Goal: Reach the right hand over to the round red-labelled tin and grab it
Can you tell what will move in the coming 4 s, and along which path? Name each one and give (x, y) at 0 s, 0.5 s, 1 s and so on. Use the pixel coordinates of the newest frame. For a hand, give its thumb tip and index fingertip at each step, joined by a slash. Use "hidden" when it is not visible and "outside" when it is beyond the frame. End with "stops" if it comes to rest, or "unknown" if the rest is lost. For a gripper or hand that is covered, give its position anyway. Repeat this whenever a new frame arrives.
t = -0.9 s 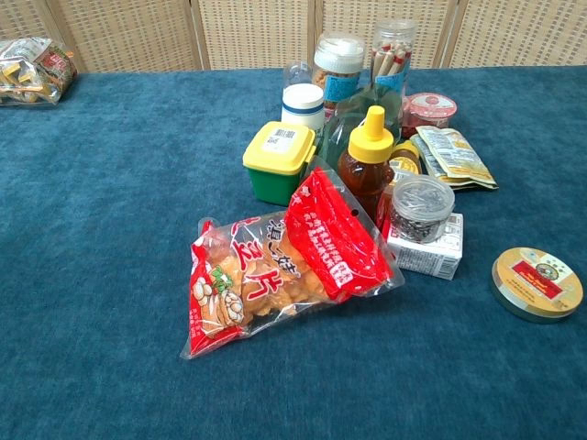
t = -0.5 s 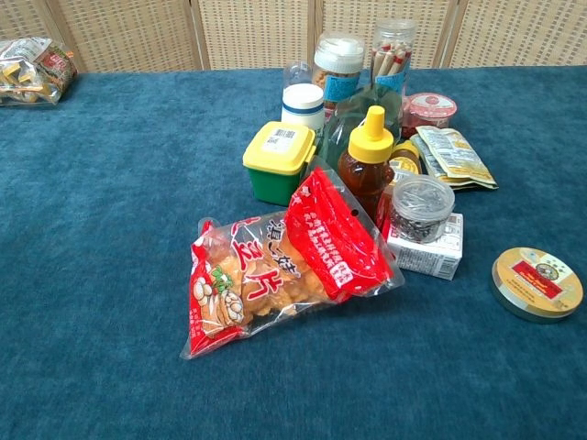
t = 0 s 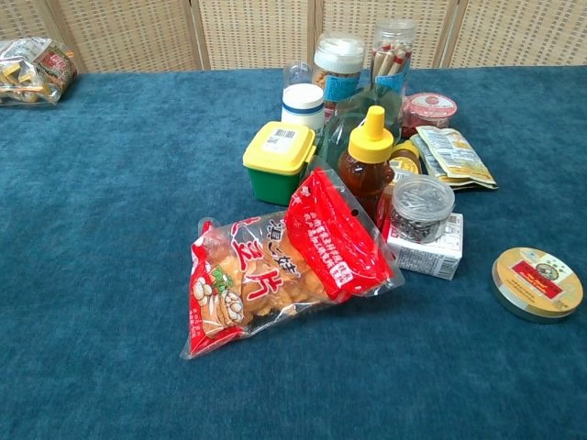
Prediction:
round red-labelled tin: (537, 284) (537, 284) (537, 284) (537, 284) (537, 284) (537, 284) (542, 287) (552, 267) (585, 172)
right robot hand: outside outside outside (577, 337)/(530, 225) (560, 331)/(519, 220) (556, 325)/(513, 217) (570, 324)/(537, 249) (581, 304)/(548, 230) outside

